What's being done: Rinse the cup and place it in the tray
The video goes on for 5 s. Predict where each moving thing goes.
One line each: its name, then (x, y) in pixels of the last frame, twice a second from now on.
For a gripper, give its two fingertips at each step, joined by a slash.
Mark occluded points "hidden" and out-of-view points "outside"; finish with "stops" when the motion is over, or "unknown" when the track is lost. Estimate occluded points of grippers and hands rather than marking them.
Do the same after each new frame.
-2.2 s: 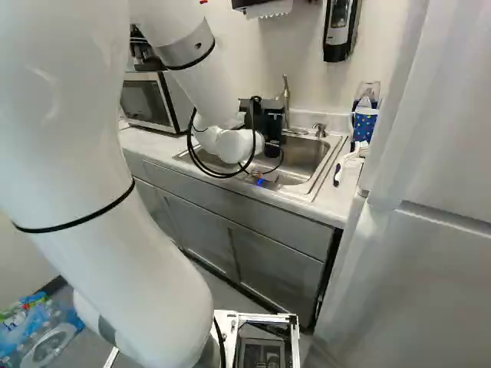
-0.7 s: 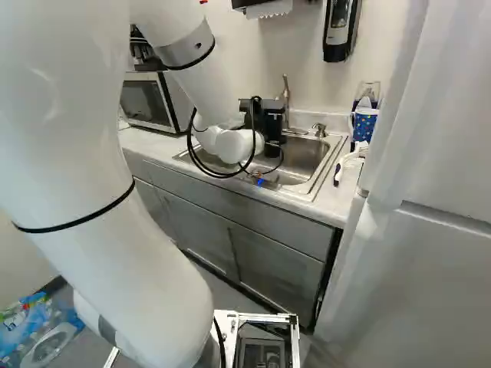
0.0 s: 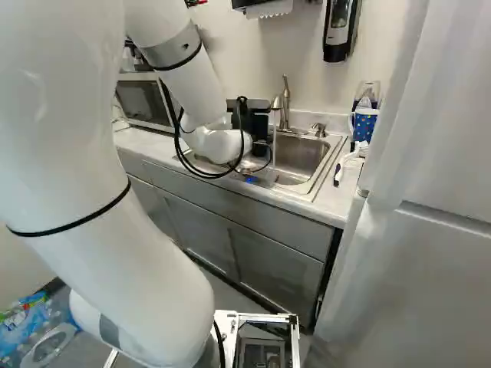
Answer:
dark blue plastic cup: (260, 136) (247, 129) (237, 120) (227, 114) (222, 113) (223, 113) (224, 113) (225, 114) (227, 115) stops
black two-finger gripper: (250, 136)/(271, 139) (239, 127)/(259, 130) (229, 119)/(249, 122) (219, 113)/(239, 116) (215, 112)/(234, 116) (216, 108)/(234, 119) (217, 107)/(232, 121) (219, 105)/(231, 123) (221, 105)/(229, 124) (223, 104)/(226, 125) (224, 104)/(224, 125)

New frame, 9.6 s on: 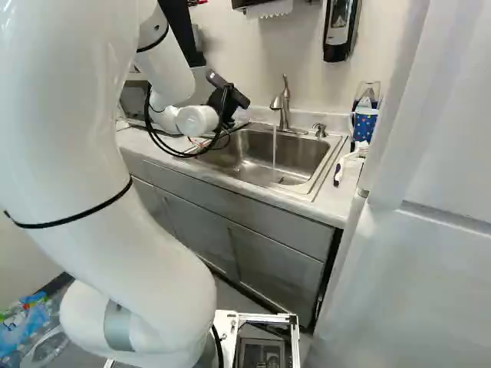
dark blue plastic cup: (225, 113) (224, 113) (223, 113) (222, 113) (221, 111) (218, 109) (217, 109) (216, 112) stops
black two-finger gripper: (218, 106)/(232, 122) (216, 108)/(233, 120) (215, 110)/(234, 117) (215, 112)/(235, 114) (214, 110)/(234, 111) (210, 108)/(230, 109) (209, 108)/(228, 109) (209, 111)/(227, 112) (208, 114)/(226, 115) (207, 114)/(228, 115) (201, 113)/(232, 114)

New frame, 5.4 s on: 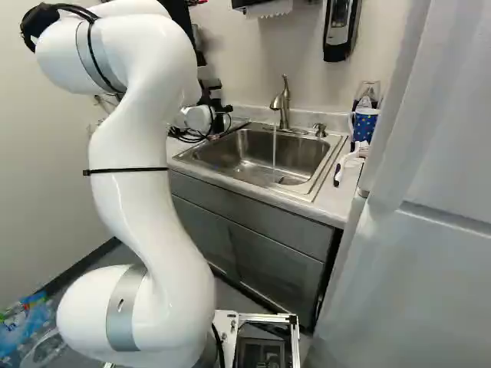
black two-finger gripper: (199, 108)/(232, 109) (198, 101)/(231, 101) (197, 94)/(230, 94) (196, 88)/(229, 88) (199, 84)/(233, 84) (206, 79)/(240, 79) (212, 74)/(247, 74) (218, 68)/(254, 68) (226, 61)/(263, 60) (236, 56)/(274, 54) (246, 59)/(284, 58)

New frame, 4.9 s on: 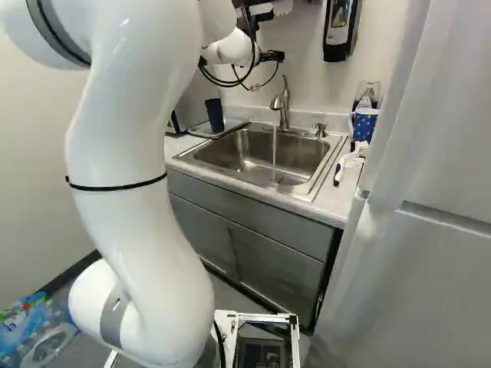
black two-finger gripper: (245, 58)/(283, 57) (249, 63)/(286, 62) (250, 68)/(286, 67) (249, 71)/(287, 71) (249, 73)/(286, 73) (249, 70)/(286, 69) (253, 67)/(293, 66) (254, 69)/(297, 68) (254, 75)/(298, 76) (253, 82)/(299, 84) (252, 91)/(299, 94)

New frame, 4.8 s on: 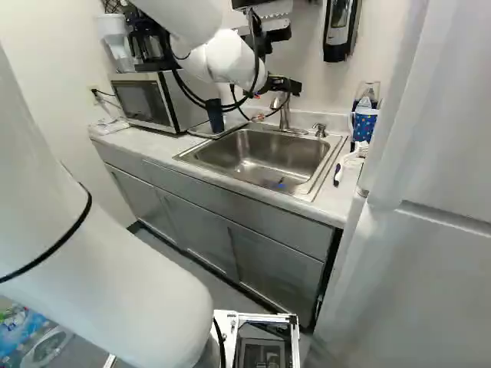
dark blue plastic cup: (215, 116) (215, 116) (215, 116) (215, 116) (215, 116) (224, 115) (231, 113) (227, 112) (222, 110) (222, 108) (235, 107)
metal faucet handle: (285, 87) (285, 87) (285, 87) (285, 87) (285, 87) (295, 86) (303, 85) (295, 84) (286, 83) (282, 82) (294, 81)
black two-finger gripper: (253, 86)/(300, 89) (251, 98)/(298, 102) (249, 110)/(296, 115) stops

